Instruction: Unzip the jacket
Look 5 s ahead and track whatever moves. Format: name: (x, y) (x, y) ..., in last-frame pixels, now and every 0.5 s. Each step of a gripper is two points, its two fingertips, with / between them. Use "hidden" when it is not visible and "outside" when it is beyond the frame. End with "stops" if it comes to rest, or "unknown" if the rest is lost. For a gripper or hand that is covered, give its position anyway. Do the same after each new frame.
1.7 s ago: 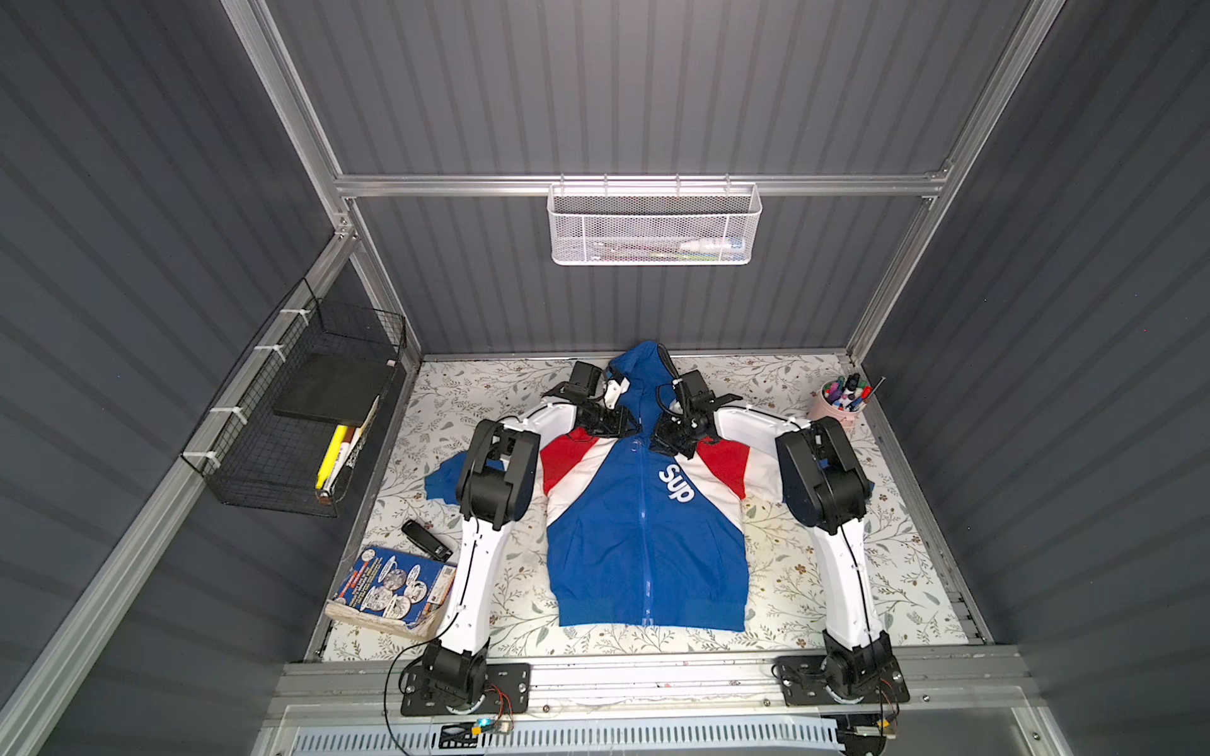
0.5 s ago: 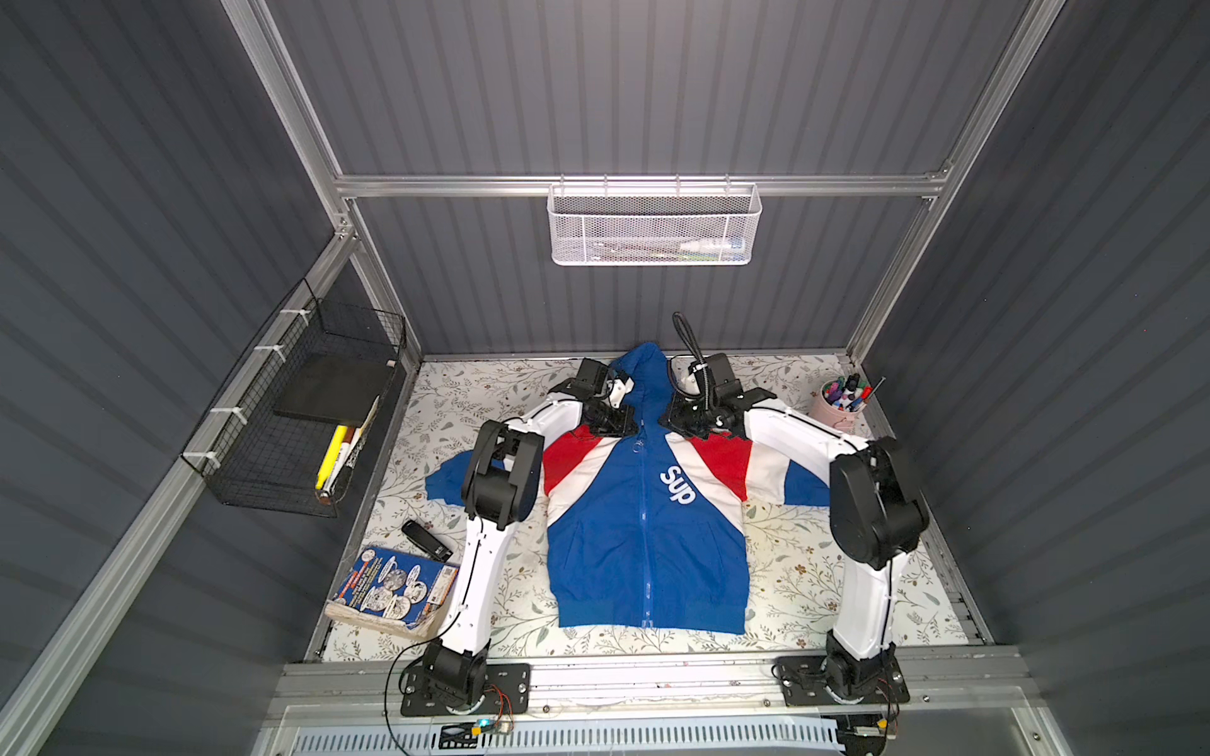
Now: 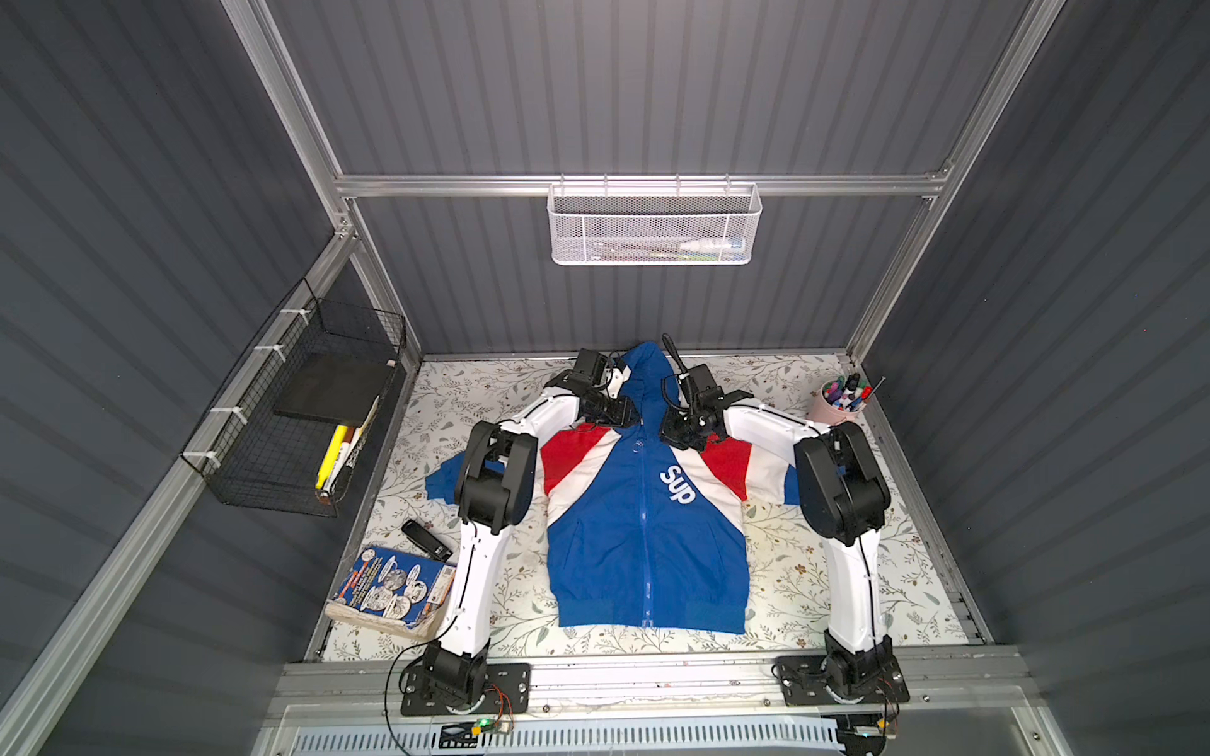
right gripper: (660, 435)/(667, 442) (656, 433)/(664, 440) (654, 438)/(662, 445) (656, 440)/(663, 446) (656, 440)/(664, 448) (655, 418)/(661, 427) (645, 421)/(649, 432) (635, 437)/(640, 445) stops

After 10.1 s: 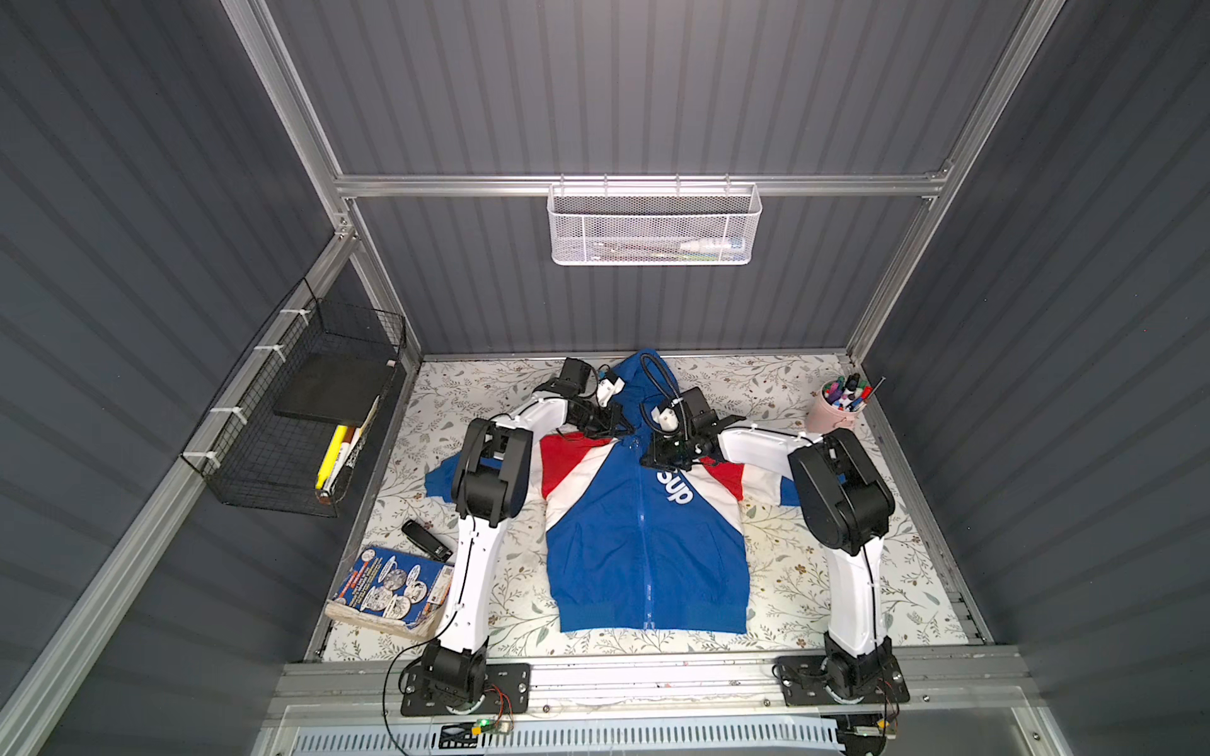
right gripper: (639, 459)/(645, 465) (645, 454)/(648, 459) (641, 450)/(645, 455) (633, 438)/(637, 444) (628, 440)/(631, 446) (626, 438)/(630, 444) (630, 441)/(634, 445) (636, 443)/(640, 446) (645, 444)/(649, 448) (647, 450)/(650, 454) (647, 456)/(650, 460)

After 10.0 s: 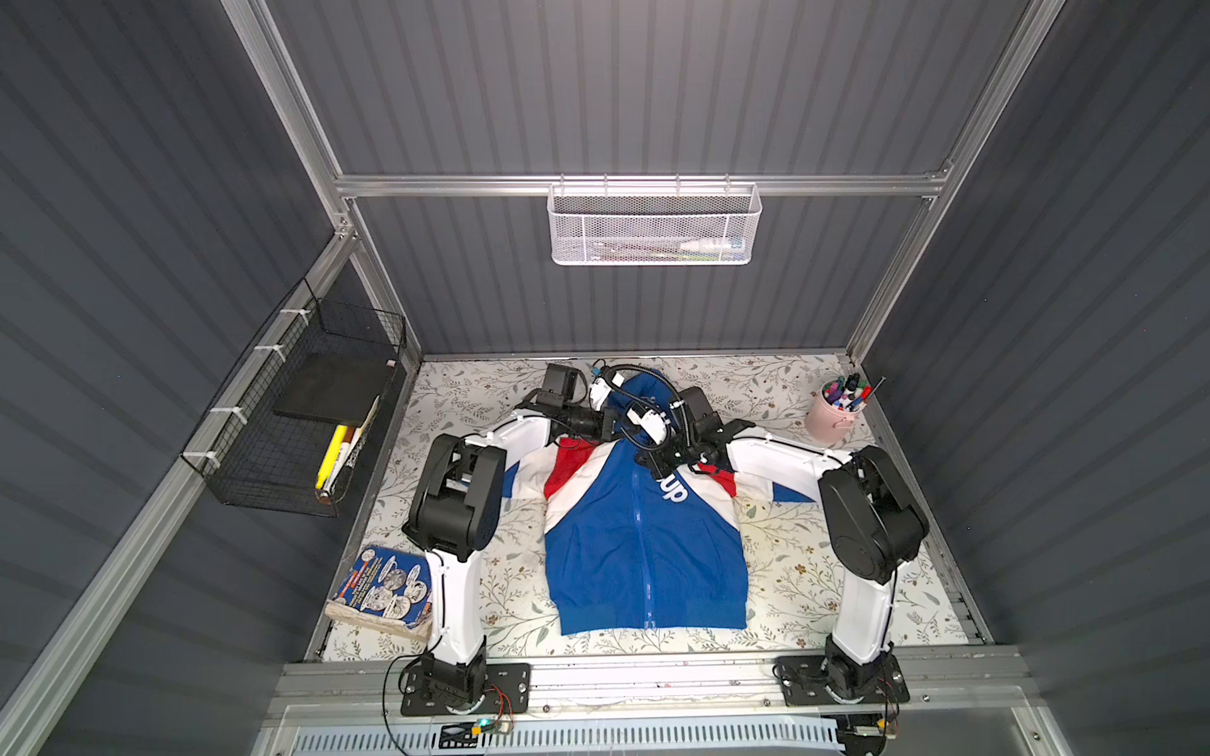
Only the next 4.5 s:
left gripper: (630, 433)/(631, 429) (628, 429)/(630, 425) (630, 429)/(631, 425) (626, 418)/(628, 414) (626, 414)/(628, 410) (630, 403)/(630, 399) (628, 403)/(628, 399) (622, 393)/(622, 389) (614, 387)/(614, 384) (608, 386)/(608, 382)
right gripper: (635, 455)/(639, 459) (633, 457)/(637, 461) (633, 461)/(637, 465) (633, 472)/(637, 476) (634, 484)/(637, 488) (635, 497)/(639, 501) (639, 514)/(643, 518) (641, 529)/(645, 533) (641, 546)/(645, 550) (642, 565)/(646, 569)

